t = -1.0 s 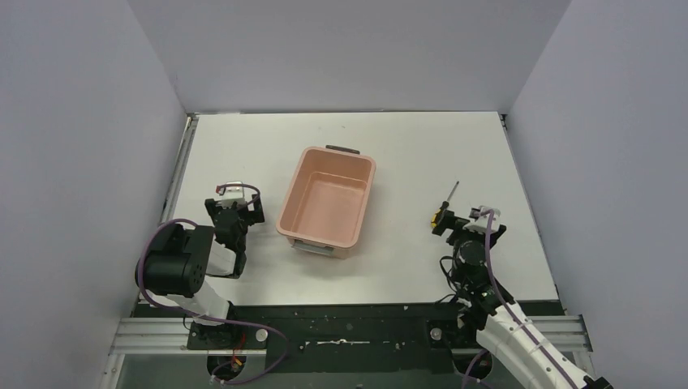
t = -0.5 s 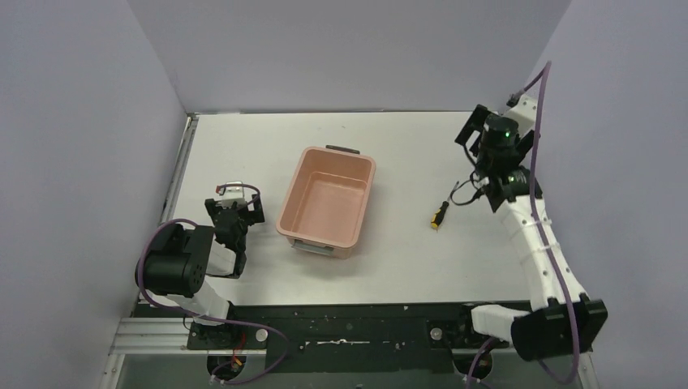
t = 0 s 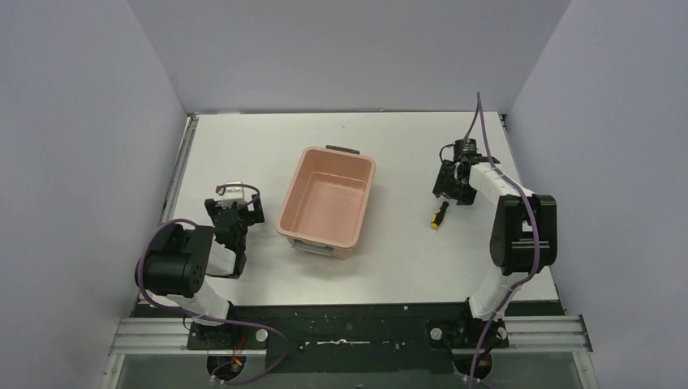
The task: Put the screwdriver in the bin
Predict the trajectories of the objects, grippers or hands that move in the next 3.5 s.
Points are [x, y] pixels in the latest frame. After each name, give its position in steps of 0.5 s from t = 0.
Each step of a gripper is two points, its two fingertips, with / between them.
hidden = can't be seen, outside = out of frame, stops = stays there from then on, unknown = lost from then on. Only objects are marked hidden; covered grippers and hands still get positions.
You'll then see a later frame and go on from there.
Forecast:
yellow and black screwdriver: [443, 208] [446, 205] [413, 162] [329, 190] [326, 217] stops
right gripper: [436, 193]/[468, 203] [444, 201]/[451, 203] [411, 155]/[418, 157] [326, 182]/[333, 183] [319, 209]/[334, 208] [318, 204]/[350, 201] [388, 137]/[446, 138] [441, 201]/[495, 210]

